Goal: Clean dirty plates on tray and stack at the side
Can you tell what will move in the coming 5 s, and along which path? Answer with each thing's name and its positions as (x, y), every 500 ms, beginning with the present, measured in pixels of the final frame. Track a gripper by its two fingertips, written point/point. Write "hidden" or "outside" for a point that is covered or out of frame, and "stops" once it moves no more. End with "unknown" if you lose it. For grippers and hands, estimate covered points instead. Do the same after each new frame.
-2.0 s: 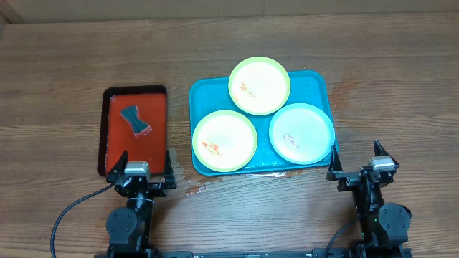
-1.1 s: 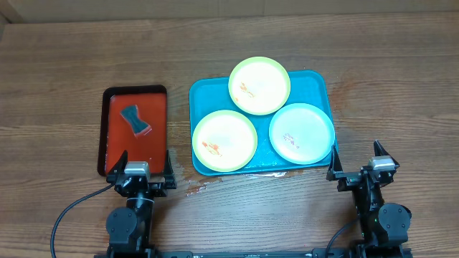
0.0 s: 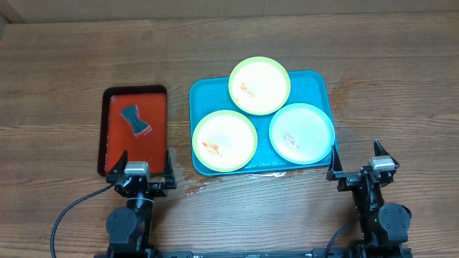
robot's left gripper: (128, 152)/(166, 151) (128, 152)/(166, 151) (128, 152)/(166, 151) (128, 152)/(166, 151) (128, 152)/(166, 151) (132, 145)/(171, 148) (114, 128)/(157, 128) (106, 100)/(144, 90) (105, 119)/(133, 98) (118, 121)/(140, 102) (131, 112)/(133, 110)

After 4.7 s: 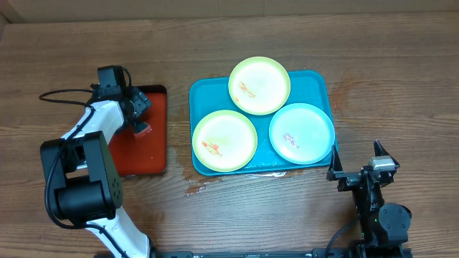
green and pink sponge: (136, 120) (136, 122) (137, 123) (138, 124) (138, 124) (138, 125) (136, 126) (132, 121) (125, 113) (139, 125) (182, 129)
robot's left gripper: (121, 120)/(141, 102) (124, 120)/(140, 106) (133, 121)/(146, 111) (128, 135)/(153, 115) (131, 133)/(152, 117) (137, 133)/(142, 130) (123, 131)/(148, 113) (134, 127)/(135, 127) (124, 110)/(124, 110) (135, 102)/(135, 101) (225, 134)/(226, 134)

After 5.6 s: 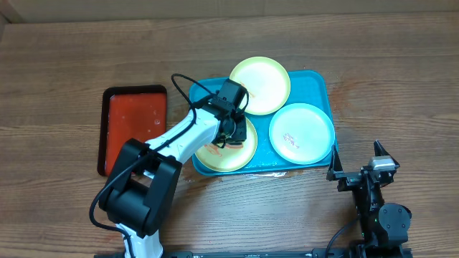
green and pink sponge: (234, 134) (233, 133) (233, 133) (233, 133) (233, 133) (233, 133) (233, 133) (233, 133) (233, 133) (232, 134) (216, 134)
robot's left gripper: (228, 135)/(240, 134) (193, 98)/(225, 88) (184, 94)/(217, 82) (180, 91)/(214, 79) (180, 91)/(213, 79) (180, 96)/(214, 85) (188, 97)/(219, 90) (218, 118)/(236, 117) (227, 133)/(242, 132) (232, 132)/(236, 132) (211, 134)/(211, 134)
robot's right gripper: (334, 146)/(374, 142) (336, 143)/(377, 140) (338, 166)/(386, 139) (301, 94)/(327, 58) (258, 106)/(281, 109) (243, 123)/(254, 121) (251, 135)/(261, 134) (256, 138)/(258, 138) stops

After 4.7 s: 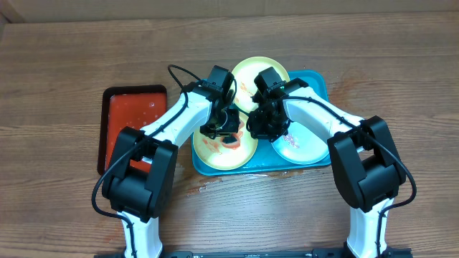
green and pink sponge: (231, 135) (206, 134) (220, 145) (207, 141) (177, 127) (146, 110) (133, 110) stops
yellow plate: (225, 139) (224, 139) (224, 140) (223, 139) (228, 124) (236, 106) (224, 85) (223, 99) (275, 72) (354, 71) (376, 88)
robot's left gripper: (228, 133)/(228, 133) (204, 129)/(204, 129) (224, 145)/(224, 145) (195, 137)/(195, 137) (198, 103)/(198, 103) (140, 100)/(140, 100) (130, 105)/(130, 105) stops
robot's right gripper: (256, 137)/(257, 137) (256, 137)/(256, 137) (256, 137)/(256, 137) (255, 137)/(255, 137) (256, 136)/(256, 136) (267, 96)/(267, 96) (242, 70)/(242, 70) (238, 85)/(238, 85) (301, 59)/(301, 59) (395, 80)/(395, 80) (402, 104)/(402, 104)

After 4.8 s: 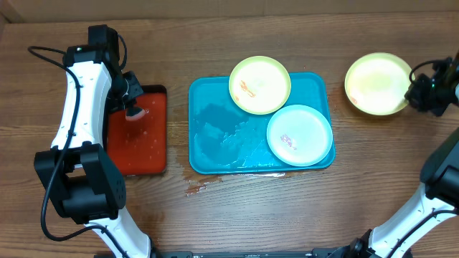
green and pink sponge: (134, 111) (134, 111) (136, 108) (137, 107) (137, 106) (137, 106) (137, 106) (161, 103) (184, 112) (208, 121) (219, 125)
yellow plate: (379, 84) (371, 93) stops
yellow plate: (260, 85) (260, 85) (260, 85) (260, 85) (258, 87) (255, 89) (236, 113) (231, 122) (228, 120) (226, 119) (224, 117)
robot's left gripper: (130, 105)/(130, 105) (130, 105)/(130, 105) (132, 102)/(132, 102) (134, 101)/(134, 101) (134, 101)/(134, 101) (133, 100)/(134, 100) (133, 100)/(134, 100) (158, 97)/(158, 97) (209, 108)/(209, 108) (223, 120)/(223, 120) (210, 121)/(210, 121)
robot's right gripper: (406, 101)/(406, 101) (392, 108)/(399, 114) (364, 59)/(384, 68) (277, 73)/(303, 60) (276, 76)/(287, 67) (279, 73)/(279, 73) (261, 98)/(261, 97) (255, 112)/(261, 110) (254, 109)/(254, 109) (253, 110)/(253, 110) (253, 113)/(253, 113)

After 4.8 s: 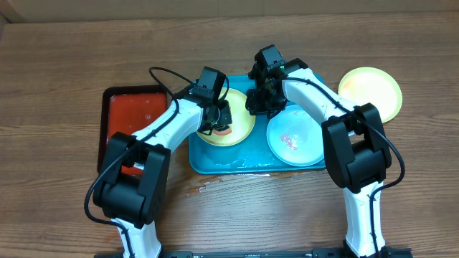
green and pink sponge: (222, 127) (214, 122) (206, 117) (199, 112) (160, 81) (128, 99) (129, 102) (130, 102) stops
yellow plate: (224, 118) (223, 117) (222, 117) (220, 116) (239, 107) (236, 86) (242, 78) (272, 79) (371, 82) (375, 89) (372, 92)
robot's left gripper: (220, 120)/(220, 120) (199, 106)/(199, 106) (226, 114)/(226, 114) (192, 108)/(192, 108) (157, 73)/(157, 73) (124, 96)/(124, 96) (124, 98)/(124, 98) (124, 97)/(125, 97) (128, 95)/(128, 95) stops
robot's right gripper: (253, 112)/(253, 112) (252, 112)/(253, 112) (253, 113)/(253, 113) (252, 113)/(252, 113) (267, 98)/(267, 98) (247, 68)/(247, 68) (239, 80)/(239, 80) (320, 56)/(320, 56) (402, 99)/(402, 99) (382, 95)/(393, 104) (305, 103)/(317, 99)

